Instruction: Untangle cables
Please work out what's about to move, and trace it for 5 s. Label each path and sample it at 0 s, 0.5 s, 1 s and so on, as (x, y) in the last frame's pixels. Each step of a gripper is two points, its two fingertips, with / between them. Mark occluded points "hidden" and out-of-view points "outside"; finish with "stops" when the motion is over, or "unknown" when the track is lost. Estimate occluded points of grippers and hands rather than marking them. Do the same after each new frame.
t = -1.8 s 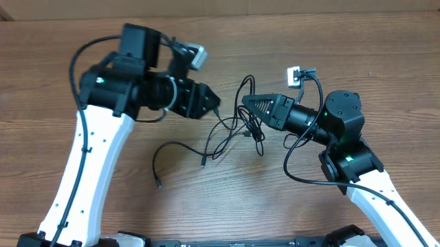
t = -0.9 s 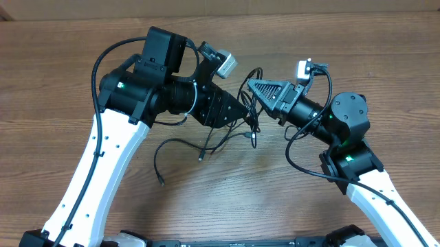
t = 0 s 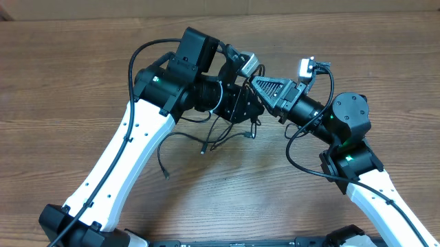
thin black cable with silver USB plug: (245, 115) (242, 121) (241, 125) (238, 126) (231, 130) (222, 133) (207, 130) (199, 130) (213, 137) (224, 133) (229, 137)
black cable with dark USB plug: (234, 115) (234, 121) (234, 124) (235, 122) (236, 120) (239, 118) (234, 110) (220, 113) (237, 129) (252, 132) (256, 141)
thick black cable with slim plugs: (215, 129) (213, 132) (212, 132) (212, 130) (209, 128) (206, 127) (197, 123) (179, 123) (201, 128) (212, 128) (217, 133)
robot's left gripper: (255, 106)/(262, 109) (234, 99)/(239, 101) (236, 102)/(244, 106) (246, 107)/(251, 110) (244, 107)/(244, 107) (226, 98)/(226, 98) (180, 83)/(180, 84) (197, 92)/(197, 92) (232, 116)/(232, 116) (249, 124)/(249, 124) (249, 118)/(249, 118)
robot's right gripper: (251, 81)/(251, 81) (250, 91)/(250, 91) (250, 86)/(250, 86) (251, 86)/(251, 86) (251, 100)/(251, 100) (271, 138)/(271, 138) (295, 138)/(295, 138) (252, 99)/(260, 100) (239, 114)/(244, 112) (240, 114)/(243, 113) (256, 129)/(257, 129)

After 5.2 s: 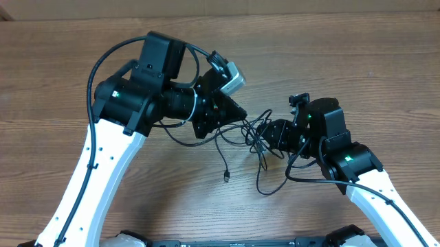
thin black cable with silver USB plug: (230, 139) (224, 137) (217, 149) (211, 161) (211, 161) (211, 161) (210, 160) (210, 146) (212, 100) (214, 95) (225, 81)
black cable with dark USB plug: (258, 144) (248, 136) (239, 143) (230, 152) (231, 152) (232, 152) (232, 152) (232, 148) (234, 131) (239, 133) (240, 134)
thick black cable with slim plugs: (219, 134) (214, 133) (207, 141) (199, 150) (199, 150) (199, 150) (199, 148) (196, 144) (189, 132) stops
robot's left gripper: (245, 115)/(245, 115) (237, 111)/(241, 119) (231, 111)/(238, 122) (202, 105)/(220, 116) (188, 113)/(211, 118) (190, 153)/(214, 158) (198, 175)/(212, 178) (222, 132)/(222, 132) (207, 49)/(207, 49) (212, 36)/(212, 36) (223, 12)/(224, 12)
robot's right gripper: (260, 129)/(261, 130) (246, 115)/(246, 115) (242, 117)/(242, 117) (262, 140)/(267, 141) (289, 150)/(300, 154) (300, 140)/(313, 145) (302, 140)/(315, 147) (301, 140)/(315, 146) (260, 117)/(271, 117) (239, 135)/(250, 127) (225, 127)/(237, 114)

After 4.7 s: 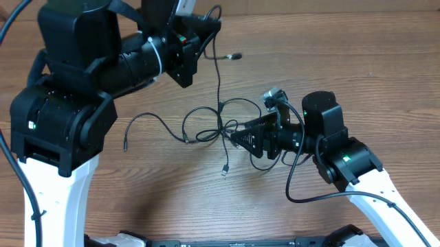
thin black cable with silver USB plug: (219, 86) (230, 77) (203, 93) (131, 102) (67, 128) (68, 134) (71, 141) (71, 149) stops
thick black cable with slim plugs: (191, 132) (192, 135) (193, 137) (196, 139) stops
robot's left gripper: (220, 23)/(220, 23) (228, 12)/(228, 13) (184, 18)/(184, 18) outside outside (6, 107)/(9, 104) (16, 128)/(43, 94) (59, 122)/(93, 97) (100, 121)/(128, 108) (122, 121)/(141, 115) (123, 125)/(139, 119)
robot's right gripper: (233, 135)/(244, 125) (218, 126)/(228, 116) (225, 135)/(230, 131) (268, 117)/(273, 117) (271, 121)/(276, 121) stops

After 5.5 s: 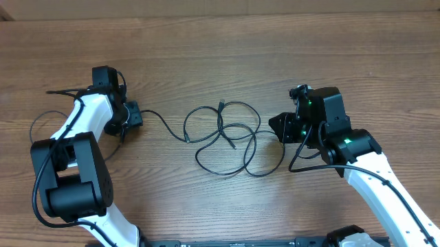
thin black cable with silver USB plug: (71, 151) (71, 151) (82, 154) (73, 157) (65, 163) stops
black cable with dark USB plug: (243, 136) (243, 136) (243, 136) (243, 136) (243, 136) (243, 136) (243, 136) (243, 136) (243, 136) (229, 112) (179, 37)
thick black cable with slim plugs: (197, 141) (197, 141) (197, 141) (197, 141) (197, 141) (197, 141) (197, 141) (197, 141) (197, 141) (201, 140) (167, 79)
robot's left gripper: (126, 127)/(138, 123) (128, 129)/(137, 126) (133, 135)/(133, 135) (89, 125)/(89, 125) (5, 162)/(25, 131) (66, 120)/(89, 94) (160, 101)/(191, 99) (226, 124)/(251, 135) (246, 153)/(256, 157) (247, 102)/(247, 102) outside
robot's right gripper: (271, 122)/(277, 122) (271, 122)/(277, 122) (271, 122)/(277, 122) (271, 122)/(277, 122) (271, 122)/(277, 122) (271, 122)/(277, 122) (295, 128)/(315, 134) (317, 132)/(346, 148) stops

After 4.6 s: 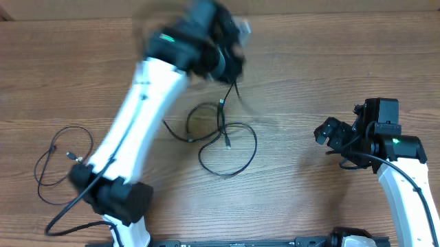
black cable with dark USB plug: (225, 106) (167, 19) (191, 47) (192, 60) (137, 67) (76, 106) (58, 137) (60, 152) (60, 156) stops
thick black cable with slim plugs: (202, 140) (158, 63) (191, 130) (222, 167) (232, 172) stops
robot's left gripper: (239, 67)/(239, 67) outside (191, 5)/(191, 5) (175, 8)/(175, 8) (109, 10)/(110, 10) outside outside outside (64, 102)/(98, 80) (162, 119)/(198, 121) (251, 156)/(275, 169)
robot's right gripper: (317, 132)/(345, 149) (317, 132)/(345, 148) (316, 131)/(344, 148) (288, 107)/(305, 112) (279, 119)/(299, 124) (282, 120)/(302, 126) (283, 120)/(304, 126) (283, 121)/(304, 127) (284, 122)/(305, 129) (318, 124)/(342, 145) (341, 132)/(363, 160)

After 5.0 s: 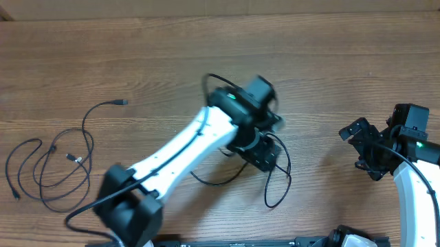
thick black cable with slim plugs: (232, 172) (232, 172) (192, 58) (110, 96) (47, 126) (60, 120) (77, 113) stops
robot's left gripper: (251, 156)/(275, 169) (266, 184)/(266, 184) (183, 31)/(183, 31) (68, 18)/(68, 18) outside outside/(3, 55) (5, 69)/(44, 43) (86, 86)/(126, 75) (117, 136)/(154, 129) (111, 154)/(151, 147) (88, 166)/(133, 159)
robot's right gripper: (341, 132)/(363, 160) (341, 133)/(362, 161) (341, 134)/(362, 162) (341, 134)/(362, 162) (341, 135)/(362, 163) (341, 135)/(362, 163) (340, 134)/(361, 162) (287, 123)/(313, 131) (280, 137)/(311, 142) (286, 155)/(319, 160) (299, 157)/(333, 156)

